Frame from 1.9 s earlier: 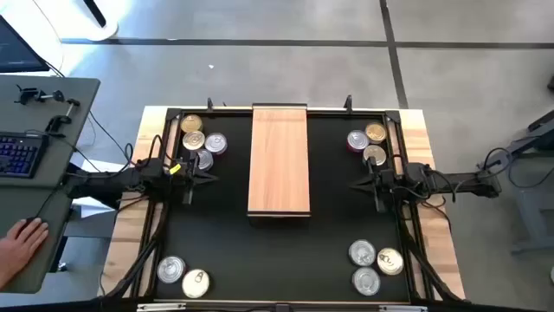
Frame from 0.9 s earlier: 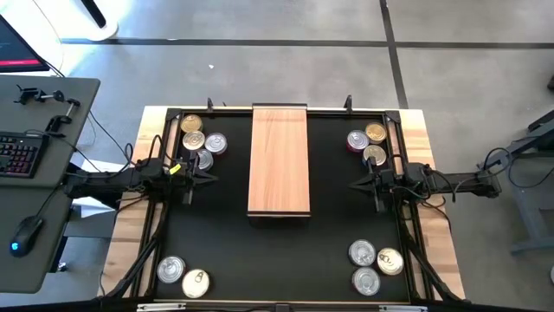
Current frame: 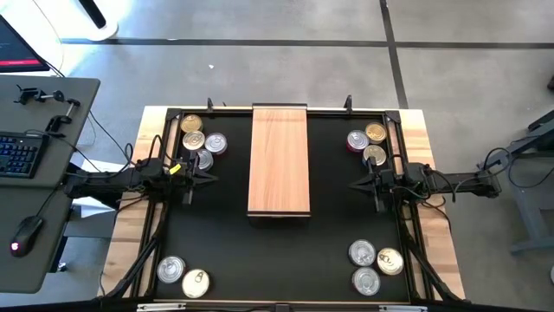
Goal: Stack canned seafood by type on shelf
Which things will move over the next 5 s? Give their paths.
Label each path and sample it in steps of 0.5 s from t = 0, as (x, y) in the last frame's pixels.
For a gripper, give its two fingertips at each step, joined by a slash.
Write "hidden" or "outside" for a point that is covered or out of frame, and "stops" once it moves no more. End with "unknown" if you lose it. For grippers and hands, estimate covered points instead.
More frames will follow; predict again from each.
left gripper: (218, 179)/(218, 179) (218, 179)/(218, 179) (218, 179)/(218, 179) (196, 156)/(197, 157) (204, 145)/(204, 147) (237, 149)/(237, 151) (252, 141)/(252, 142) (247, 154)/(246, 156) (243, 175)/(242, 177) (245, 211)/(244, 213) (264, 223)/(263, 224)
right gripper: (349, 185)/(349, 186) (349, 185)/(349, 186) (349, 185)/(349, 186) (349, 185)/(349, 186) (349, 185)/(349, 186) (355, 178)/(355, 179) (375, 159)/(375, 161) (355, 209)/(357, 212) (338, 250)/(346, 256) (335, 256)/(353, 263) (341, 251)/(360, 264)

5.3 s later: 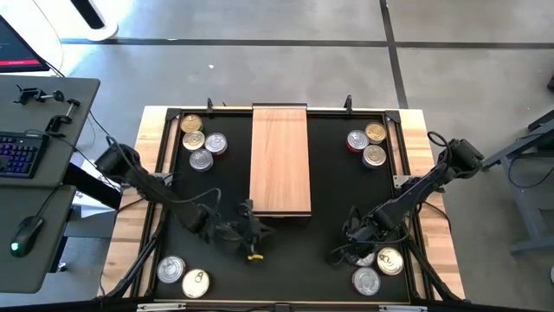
wooden shelf: (280, 163) (280, 158) (281, 147) stops
silver-lidded seafood can: (362, 253) (360, 253) (349, 250) (312, 249) (282, 248) (281, 246) (280, 245) (280, 246) (276, 250) (275, 253) (274, 259)
left gripper: (275, 230)/(275, 231) (277, 209)/(278, 211) (276, 211)/(276, 213) (264, 236)/(264, 238) (256, 254)/(256, 258) (263, 246)/(265, 258) (271, 238)/(274, 257) (279, 233)/(282, 258) (274, 238)/(275, 261) (274, 240)/(276, 263) (269, 239)/(267, 266)
right gripper: (345, 248)/(364, 264) (347, 245)/(364, 263) (338, 242)/(353, 261) (304, 239)/(316, 261) (278, 238)/(287, 262) (285, 242)/(292, 268) (288, 244)/(295, 271) (278, 234)/(286, 263) (273, 238)/(284, 263) (269, 243)/(282, 264) (271, 247)/(282, 268)

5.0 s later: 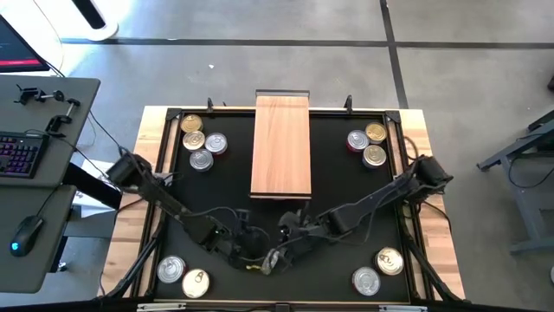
silver-lidded seafood can: (274, 259) (274, 257) hidden hidden hidden hidden (275, 116) hidden hidden hidden (297, 114)
left gripper: (269, 239)/(267, 266) (243, 256)/(243, 261) (241, 256)/(241, 260) (239, 256)/(239, 259) (238, 241)/(238, 243) (237, 216)/(237, 218) (236, 191)/(236, 192) (233, 178)/(233, 180) (229, 169)/(229, 171) (226, 166)/(226, 167) (228, 159)/(228, 161)
right gripper: (271, 247)/(282, 268) (269, 248)/(285, 263) (270, 247)/(286, 263) (271, 246)/(288, 262) (273, 216)/(285, 233) (276, 166)/(280, 185) (278, 116)/(275, 137) (288, 98)/(284, 120) (299, 89)/(295, 111) (330, 98)/(326, 120) (299, 105)/(294, 127)

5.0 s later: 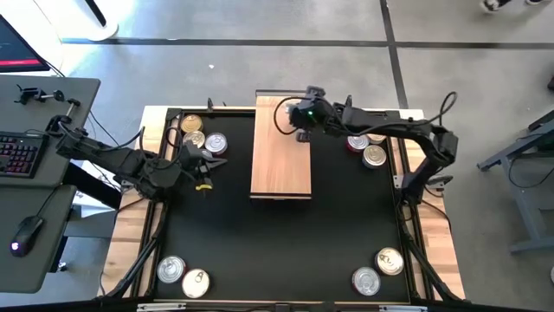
silver-lidded seafood can: (297, 114) (287, 111) (286, 114) (285, 114) (284, 115) (284, 115) (284, 115) (283, 113) (282, 109) stops
left gripper: (228, 159)/(228, 161) (229, 160)/(229, 162) (228, 162)/(228, 164) (227, 163)/(227, 165) (227, 164)/(227, 166) (227, 166)/(227, 167) (228, 164)/(228, 166) (228, 164)/(228, 166) (228, 164)/(228, 166) (227, 176)/(226, 178) (225, 196)/(225, 198)
right gripper: (299, 105)/(294, 127) (288, 101)/(286, 123) (288, 103)/(284, 126) (288, 102)/(282, 127) (289, 101)/(281, 128) (290, 102)/(281, 127) (291, 104)/(280, 127) (290, 102)/(278, 124) (289, 98)/(276, 121) (296, 116)/(285, 139) (307, 150)/(299, 171)

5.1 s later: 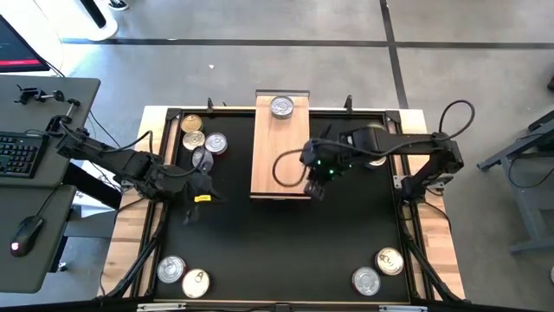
silver-lidded seafood can: (365, 281) (365, 281) (365, 281) (365, 281) (365, 281) (365, 281) (361, 278) (336, 262) (309, 250) (287, 240) (287, 240)
left gripper: (225, 200)/(224, 202) (227, 193)/(227, 194) (230, 185)/(230, 187) (232, 185)/(232, 187) (232, 188)/(232, 190) (237, 212)/(237, 214) (249, 245)/(249, 247) (261, 253)/(261, 257) (266, 246)/(266, 252) (271, 239)/(272, 249) (281, 228)/(284, 249)
right gripper: (309, 157)/(302, 178) (329, 158)/(322, 178) (350, 160)/(341, 178) (346, 185)/(344, 204) (343, 237)/(355, 255) (348, 267)/(368, 285) (347, 270)/(368, 287) (328, 254)/(345, 274) (312, 248)/(324, 272) (298, 240)/(305, 268) (293, 229)/(293, 262)

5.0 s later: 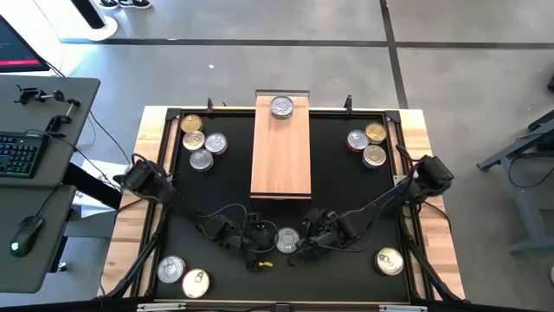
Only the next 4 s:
left gripper: (281, 228)/(284, 249) (283, 227)/(286, 251) (283, 229)/(285, 252) (282, 233)/(285, 252) (282, 232)/(285, 252) (288, 229)/(287, 251) (278, 236)/(276, 253) (262, 245)/(261, 256) (247, 255)/(247, 259)
right gripper: (293, 229)/(293, 262) (284, 228)/(291, 255) (282, 231)/(290, 256) (278, 235)/(288, 258) (277, 235)/(288, 257) (276, 236)/(287, 258) (280, 234)/(291, 256) (284, 232)/(296, 254) (289, 230)/(301, 251)

